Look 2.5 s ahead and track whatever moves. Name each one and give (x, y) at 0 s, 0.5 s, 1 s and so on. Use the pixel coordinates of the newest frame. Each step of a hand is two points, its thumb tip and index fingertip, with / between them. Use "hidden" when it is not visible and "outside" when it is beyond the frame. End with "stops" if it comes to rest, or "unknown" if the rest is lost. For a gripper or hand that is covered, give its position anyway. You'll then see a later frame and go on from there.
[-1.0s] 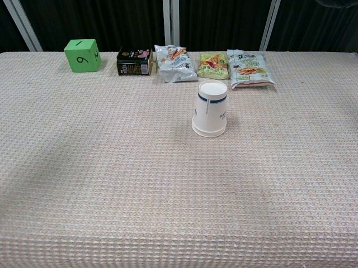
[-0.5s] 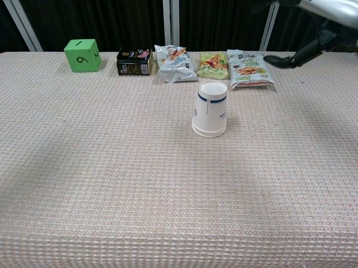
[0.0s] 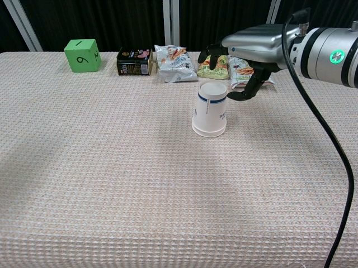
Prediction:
white paper cup with blue stripe: (210, 107) (210, 107) (208, 104) (208, 77) (260, 52) (251, 106)
five-fingered robot hand: (228, 95)/(200, 61) (219, 99)/(194, 74) (215, 97)/(196, 78) (218, 69)/(197, 48) (275, 42)/(258, 20) (262, 99)/(246, 79)

